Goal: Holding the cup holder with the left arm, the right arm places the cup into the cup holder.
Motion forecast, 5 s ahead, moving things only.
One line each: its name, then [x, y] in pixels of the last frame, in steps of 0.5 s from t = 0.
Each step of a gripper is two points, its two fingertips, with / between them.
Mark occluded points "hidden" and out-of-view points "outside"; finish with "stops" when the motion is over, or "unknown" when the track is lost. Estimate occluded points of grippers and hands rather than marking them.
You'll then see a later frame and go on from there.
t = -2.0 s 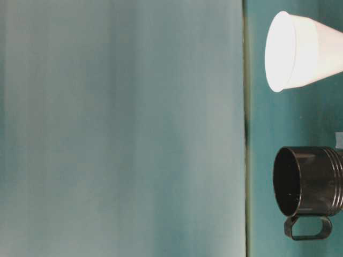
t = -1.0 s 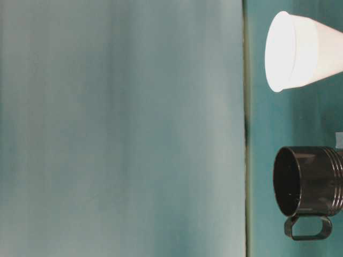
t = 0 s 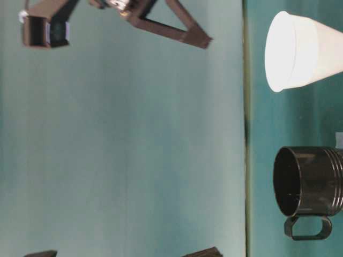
robot's left gripper: [202, 252]/[202, 253] [244, 240]/[245, 241] [255, 233]/[256, 234] [255, 232]/[256, 232] [249, 226]/[254, 229] [249, 215]/[278, 237] [280, 212]/[316, 235] [300, 211]/[338, 231] [308, 213]/outside stops
robot's right gripper: [205, 45]/[205, 45] [239, 40]/[239, 40] [246, 43]/[246, 43] [247, 45]/[246, 45] [246, 52]/[241, 51] [262, 53]/[242, 51] [276, 43]/[254, 41] [291, 49]/[266, 45] [297, 51]/[272, 47] [300, 53]/[274, 49] [305, 55]/[278, 51]

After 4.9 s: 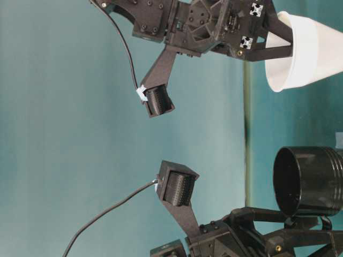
white paper cup: [304, 51] [304, 51] [304, 51] [300, 51] [283, 54] [227, 66] [177, 93] [187, 98] [209, 93] [225, 92] [230, 88]
black cup holder with handle: [312, 185] [312, 185] [312, 184] [309, 180] [294, 169] [285, 157] [262, 129] [260, 114] [260, 102] [267, 101] [270, 98]
robot's left gripper: [307, 214]/outside [307, 212]/[342, 229] [314, 213]/[325, 218] [312, 209]/[323, 214] [293, 199]/[303, 203] [284, 186]/[293, 190] [261, 162]/[269, 164] [255, 144]/[263, 145] [254, 137]/[262, 139] [253, 136]/[262, 137] [253, 134]/[261, 136]
robot's right gripper: [305, 55]/[279, 51] [297, 59]/[277, 56] [296, 57]/[290, 56] [294, 61]/[292, 60] [271, 64]/[270, 63] [219, 73]/[218, 73] [170, 96]/[171, 95] [168, 106]/[168, 104] [202, 97]/[202, 96] [220, 97]/[220, 96] [220, 98]/[219, 97]

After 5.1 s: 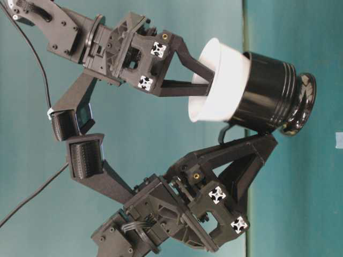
white paper cup: [230, 87] [260, 77] [269, 78] [280, 77] [287, 89] [289, 98] [290, 104] [290, 104] [293, 111] stops
black cup holder with handle: [271, 97] [288, 100] [297, 100] [310, 93] [319, 98] [323, 105] [325, 109] [325, 108] [329, 116] stops
robot's left gripper: [252, 133]/[261, 135] [259, 135]/[268, 137] [269, 138]/[278, 139] [292, 133]/[302, 132] [313, 149]/[325, 149] [314, 146]/[325, 147] [322, 153]/[334, 154] [319, 149]/[334, 150] [306, 146]/outside [309, 152]/outside [289, 162]/[324, 169]
robot's right gripper: [221, 96]/[220, 94] [222, 102]/[217, 88] [165, 92]/[171, 80] [157, 64]/[168, 52] [155, 69]/[168, 57] [169, 67]/[182, 52] [177, 66]/[190, 50] [175, 68]/[188, 52] [177, 67]/[190, 51] [178, 67]/[191, 52] [179, 67]/[193, 53]

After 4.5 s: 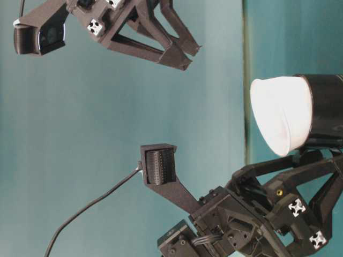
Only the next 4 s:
robot's left gripper: [309, 152]/outside [290, 162]/[324, 169] [265, 169]/[294, 177] [246, 186]/[270, 195] [246, 186]/[270, 195] [246, 186]/[270, 195] [247, 186]/[271, 196] [249, 186]/[273, 196] [249, 186]/[274, 196]
robot's right gripper: [178, 67]/[191, 52] [179, 67]/[193, 53] [175, 70]/[189, 57] [174, 72]/[189, 58] [174, 73]/[189, 60] [173, 74]/[189, 60] [173, 74]/[189, 61] [173, 74]/[189, 60] [179, 70]/[194, 58]

